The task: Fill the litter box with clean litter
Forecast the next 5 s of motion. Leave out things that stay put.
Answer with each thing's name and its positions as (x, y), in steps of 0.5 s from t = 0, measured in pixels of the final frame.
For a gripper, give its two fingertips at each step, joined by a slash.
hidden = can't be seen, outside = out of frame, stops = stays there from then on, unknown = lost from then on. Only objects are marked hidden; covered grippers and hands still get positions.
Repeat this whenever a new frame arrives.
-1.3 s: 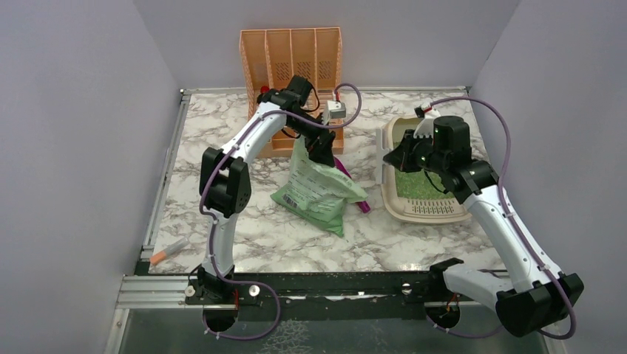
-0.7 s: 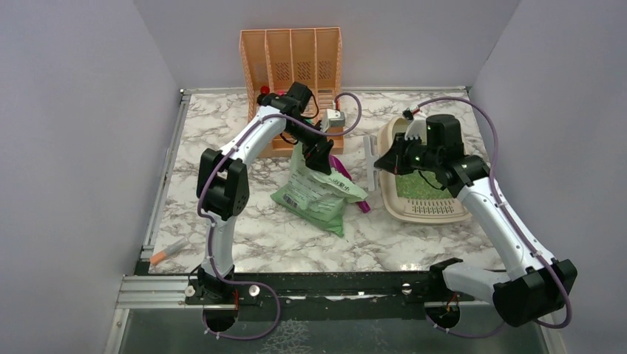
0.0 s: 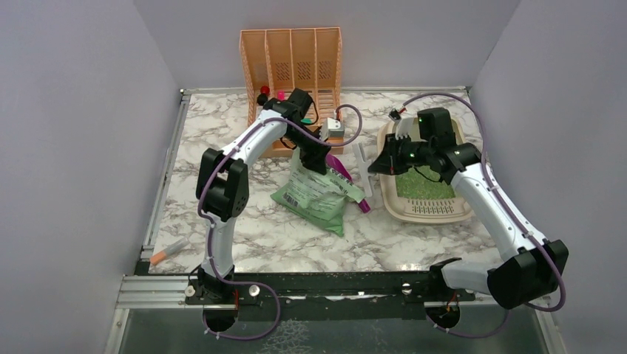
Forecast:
long grey bag clip: (363, 169) (361, 175) (362, 182) (360, 184) (358, 185) (357, 185) (355, 182) (350, 177) (345, 171) stops
robot's left gripper: (325, 165)/(326, 173) (329, 165)/(329, 165) (328, 164)/(328, 164) (327, 163)/(327, 163) (325, 162)/(325, 162) stops
robot's right gripper: (372, 169)/(372, 168) (368, 172)/(368, 172) (366, 179)/(366, 179) (364, 185)/(365, 185) (359, 183)/(360, 183) (357, 183)/(359, 182) (350, 186)/(361, 179) (354, 177)/(373, 165) (355, 186)/(373, 171) (356, 183)/(362, 176) (351, 177)/(352, 175)

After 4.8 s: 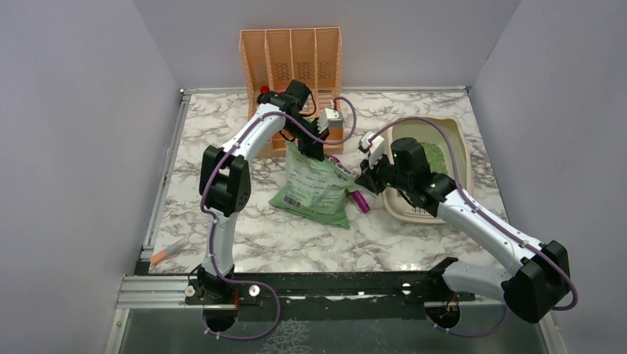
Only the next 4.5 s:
long grey bag clip: (344, 170) (340, 168) (339, 165) (339, 165) (339, 165) (336, 162) stops
robot's left gripper: (324, 159)/(324, 159) (322, 159)/(322, 159) (322, 159)/(322, 159) (322, 159)/(322, 159) (322, 158)/(322, 158) (320, 157)/(320, 157) (316, 138)/(321, 149) (253, 108)/(282, 120) (207, 131)/(242, 126) (198, 141)/(233, 134)
robot's right gripper: (357, 179)/(358, 177) (347, 173)/(349, 171) (347, 173)/(359, 162) (348, 173)/(360, 161) (348, 170)/(350, 168) (341, 167)/(343, 164) (352, 159)/(372, 146) (378, 140)/(405, 138) (388, 134)/(414, 136) (388, 138)/(413, 138)

